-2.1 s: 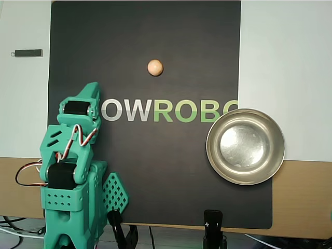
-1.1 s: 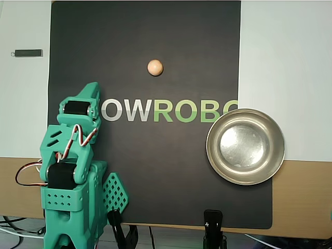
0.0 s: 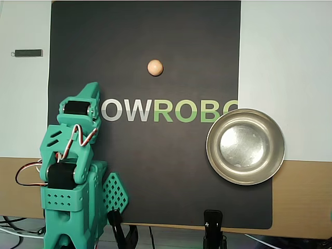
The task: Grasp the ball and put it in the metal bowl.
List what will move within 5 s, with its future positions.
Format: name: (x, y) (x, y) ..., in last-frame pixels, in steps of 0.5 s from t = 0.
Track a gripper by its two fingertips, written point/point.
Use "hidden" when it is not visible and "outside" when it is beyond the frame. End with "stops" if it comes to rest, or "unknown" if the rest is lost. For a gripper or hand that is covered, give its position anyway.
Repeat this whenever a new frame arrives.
teal robot gripper: (95, 85)/(94, 83) (95, 85)/(94, 83) (95, 85)/(94, 83) (92, 81)/(90, 78) (90, 75)/(88, 72) (92, 72)/(90, 68) (93, 67)/(93, 63) (95, 66)/(96, 63) (97, 65)/(99, 63) (100, 64)/(103, 63) (104, 62)/(108, 63)

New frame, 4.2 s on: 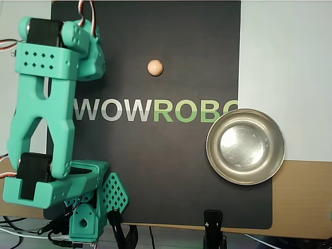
teal robot gripper: (98, 64)/(101, 63) (102, 63)/(105, 63) (110, 63)/(113, 64) (123, 66)/(127, 67) (128, 67)/(131, 68) (135, 70)/(138, 71) (145, 74)/(148, 75) (155, 71)/(159, 73) (157, 72)/(161, 74) stops

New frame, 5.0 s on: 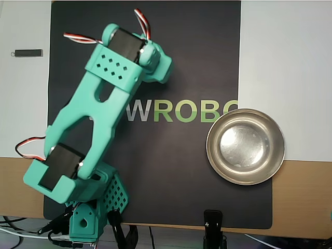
teal robot gripper: (158, 73)/(163, 75) (158, 74)/(167, 78) (158, 73)/(170, 79) (157, 71)/(171, 77) (156, 69)/(170, 76) (153, 68)/(168, 74) (151, 67)/(166, 73) (149, 65)/(164, 71) (148, 64)/(163, 71) (148, 63)/(162, 70) (148, 63)/(161, 69)

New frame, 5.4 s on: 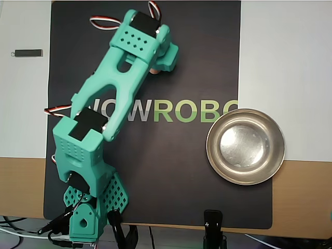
small peach ball: (155, 66) (153, 71) (152, 73) hidden hidden hidden hidden hidden hidden hidden hidden
teal robot gripper: (148, 62)/(161, 68) (146, 67)/(160, 73) (144, 70)/(158, 75) (142, 70)/(156, 76) (132, 71)/(146, 78) (138, 79)/(151, 89) (149, 86)/(159, 98) (161, 84)/(164, 99) (190, 98)/(186, 113) (211, 116)/(205, 131) (231, 137)/(222, 150)

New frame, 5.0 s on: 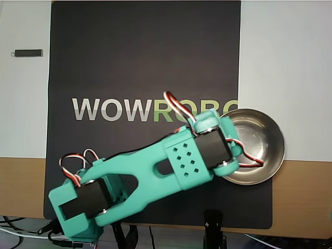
teal robot gripper: (231, 137)/(222, 150) (240, 142)/(231, 154) (248, 146)/(238, 157) (249, 145)/(240, 157) (249, 145)/(239, 157) (249, 145)/(238, 158) (249, 145)/(237, 160) (249, 145)/(237, 160) (243, 146)/(233, 161) (206, 125)/(199, 141) (161, 99)/(158, 115)

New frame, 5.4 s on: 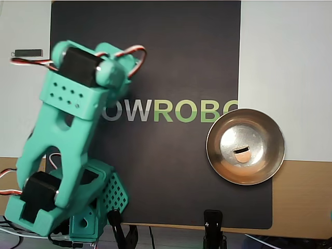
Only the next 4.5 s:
teal robot gripper: (126, 78)/(125, 94) (106, 79)/(105, 91) (86, 80)/(85, 88) (76, 81)/(75, 84) (80, 81)/(79, 79) (86, 83)/(84, 80) (90, 85)/(88, 83) stops

